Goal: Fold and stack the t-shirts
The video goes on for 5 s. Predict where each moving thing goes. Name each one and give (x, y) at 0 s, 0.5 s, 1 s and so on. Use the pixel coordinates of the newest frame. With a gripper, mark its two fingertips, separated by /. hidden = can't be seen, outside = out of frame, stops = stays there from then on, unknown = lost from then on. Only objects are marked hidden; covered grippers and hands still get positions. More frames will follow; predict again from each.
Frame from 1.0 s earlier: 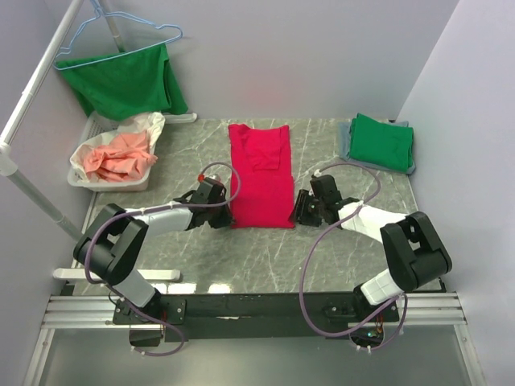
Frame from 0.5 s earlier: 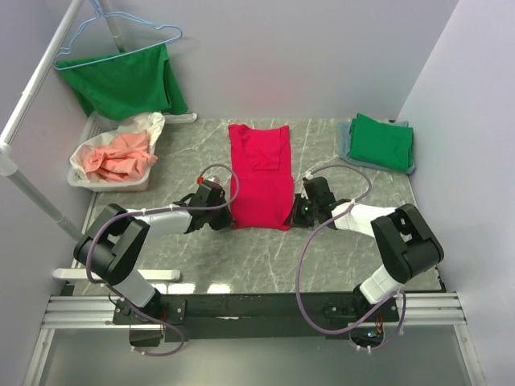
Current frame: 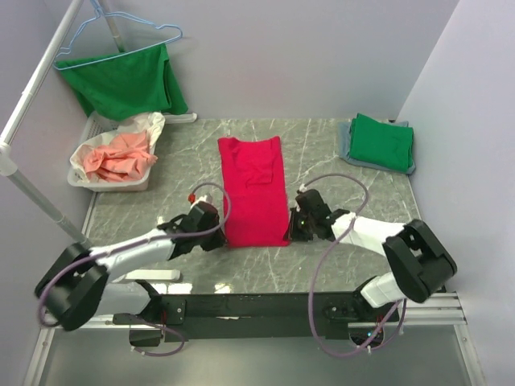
red t-shirt: (254, 193) (253, 210) (255, 205) (254, 195) (255, 189) (259, 181) (263, 175) stops
robot's left gripper: (228, 242)/(228, 242) (221, 267)/(221, 267) (222, 239)/(222, 239) (216, 198)/(216, 198) (216, 167)/(216, 167) (221, 153)/(221, 153) (200, 140)/(218, 133) (198, 165)/(216, 159) (202, 170)/(220, 163) (196, 192)/(213, 185) (188, 188)/(207, 177)
robot's right gripper: (284, 238)/(284, 238) (285, 263)/(285, 263) (289, 239)/(289, 239) (286, 198)/(286, 198) (278, 169)/(278, 169) (277, 164)/(277, 164) (289, 160)/(290, 160) (291, 153)/(305, 159) (292, 164)/(310, 170) (285, 173)/(303, 178) (280, 174)/(295, 179)

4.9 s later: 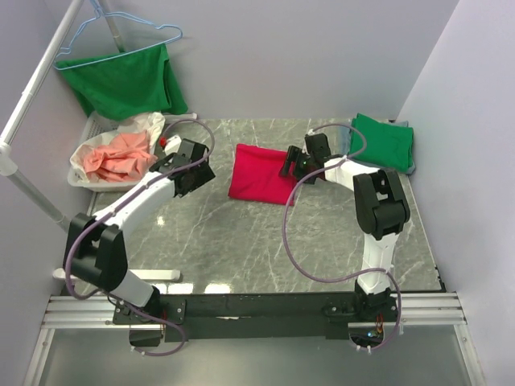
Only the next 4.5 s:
red t-shirt: (263, 175) (263, 175) (273, 174) (325, 143) (356, 133) (367, 132) (385, 135) (380, 140) stops
robot's left gripper: (189, 188)/(207, 177) (185, 186)/(204, 175) (185, 187)/(204, 175) (185, 187)/(204, 176) (186, 187)/(206, 177) (189, 187)/(208, 177) (190, 188)/(209, 178) (192, 186)/(212, 177) (202, 189)/(224, 183) (195, 197)/(222, 190)
robot's right gripper: (280, 174)/(296, 180) (282, 178)/(283, 178) (296, 174)/(296, 174) (340, 132)/(340, 132) (371, 116)/(371, 116) (389, 127)/(389, 127) (412, 136)/(412, 136) (404, 126)/(418, 138) (363, 137)/(381, 147) (321, 187)/(343, 194)

